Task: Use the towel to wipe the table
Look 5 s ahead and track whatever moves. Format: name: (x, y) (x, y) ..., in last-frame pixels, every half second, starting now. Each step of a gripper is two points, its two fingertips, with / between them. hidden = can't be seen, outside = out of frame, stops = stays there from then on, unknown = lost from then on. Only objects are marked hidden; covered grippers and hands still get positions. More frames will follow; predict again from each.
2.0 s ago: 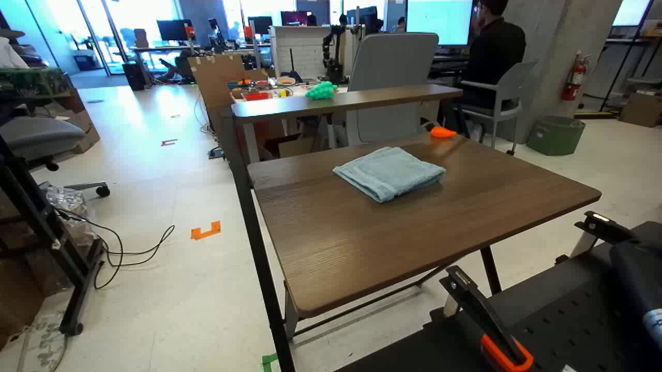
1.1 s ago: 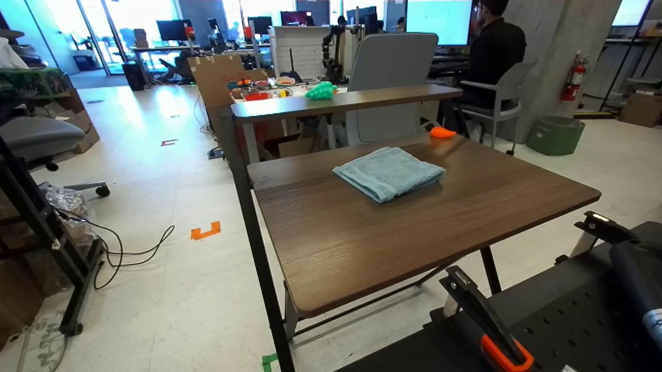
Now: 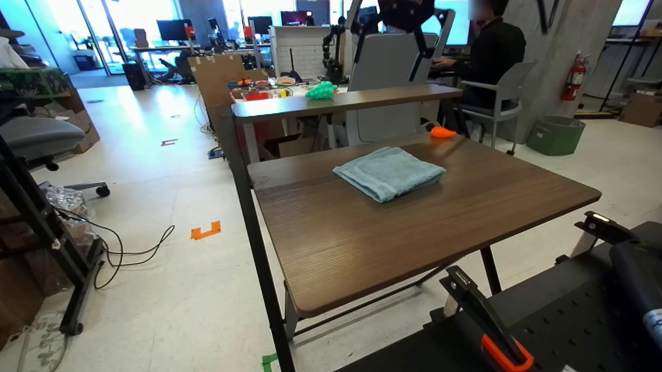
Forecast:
light blue folded towel: (389, 173) (389, 173) (389, 173) (389, 173) (389, 173) (389, 173) (389, 173) (392, 171) (396, 169) (382, 173) (353, 188)
gripper: (408, 80)/(359, 64) (399, 142)/(364, 129) (390, 162)/(361, 150) (396, 150)/(368, 139) (401, 151)/(367, 142) (399, 169)/(364, 160) (400, 174)/(367, 165) (400, 185)/(369, 175) (405, 187)/(380, 177) (395, 187)/(369, 180) (356, 207)/(325, 202)

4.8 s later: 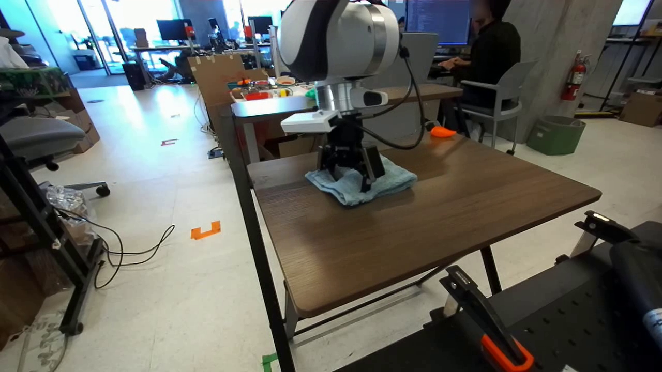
light blue folded towel: (361, 180) (343, 199) (368, 194) (390, 191) (371, 203) (352, 215) (339, 220) (344, 208) (349, 196) (350, 175) (349, 166)
gripper: (368, 198)/(340, 192) (359, 216)/(322, 214) (391, 220)/(347, 225) (404, 201)/(370, 199) (404, 201)/(368, 201) (388, 215)/(345, 219) (371, 246)/(320, 248) (373, 243)/(322, 244) (368, 222)/(328, 215) (360, 197)/(335, 183) (331, 198)/(307, 182)

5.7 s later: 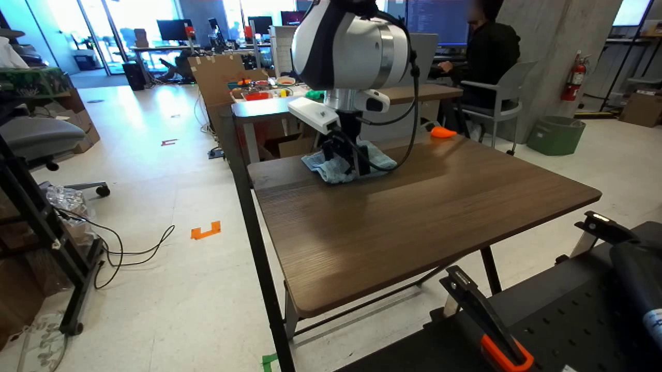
light blue folded towel: (349, 162) (375, 158) (401, 154) (429, 151) (443, 155) (442, 161) (441, 161) (440, 158) (441, 158) (434, 156) (437, 163)
gripper: (350, 186)/(329, 170) (353, 187)/(332, 171) (374, 180)/(354, 165) (437, 161)/(411, 150) (459, 164)/(425, 159) (462, 170)/(424, 173) (462, 166)/(424, 169) (466, 151)/(428, 150) (460, 166)/(426, 161) (454, 168)/(422, 164) (452, 170)/(416, 172)

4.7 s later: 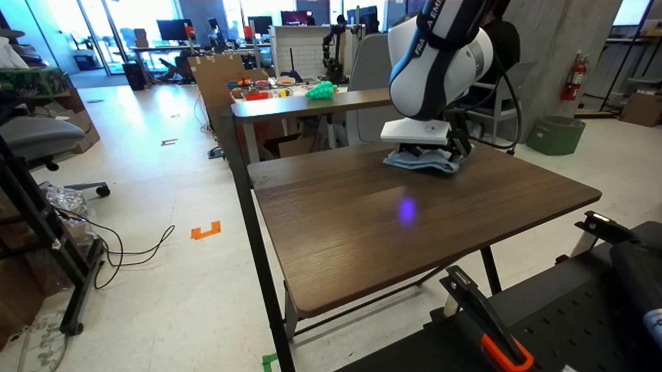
light blue folded towel: (431, 155) (439, 168) (459, 172) (479, 176) (492, 181) (461, 191) (435, 195) (408, 185) (401, 168) (399, 161) (391, 163)
gripper: (451, 167)/(417, 165) (462, 169)/(424, 174) (504, 167)/(464, 175) (532, 170)/(491, 176) (519, 183)/(477, 195) (483, 191)/(441, 207) (463, 192)/(422, 210) (432, 192)/(391, 198) (422, 180)/(388, 177) (419, 177)/(386, 172) (414, 176)/(379, 175)

